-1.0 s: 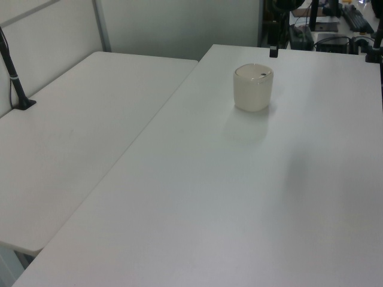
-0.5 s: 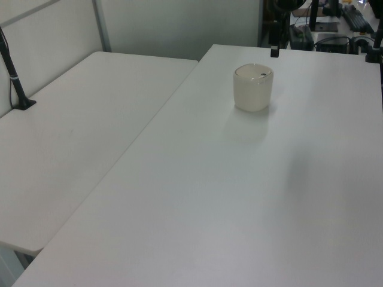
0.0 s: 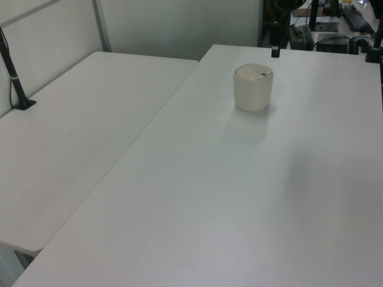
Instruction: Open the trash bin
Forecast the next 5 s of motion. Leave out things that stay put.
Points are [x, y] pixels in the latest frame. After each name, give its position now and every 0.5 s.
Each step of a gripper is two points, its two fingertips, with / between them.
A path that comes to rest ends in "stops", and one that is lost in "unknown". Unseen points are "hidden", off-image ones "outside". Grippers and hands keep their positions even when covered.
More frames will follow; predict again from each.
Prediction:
gripper: [281, 46]/[276, 56] [279, 55]/[278, 55] [272, 52]/[272, 52] [270, 59]/[270, 59] [264, 67]/[264, 67] [262, 75]/[262, 75] [262, 70]/[262, 70] [264, 59]/[263, 60] [271, 62]/[270, 62] [281, 45]/[275, 53] [282, 42]/[272, 54]

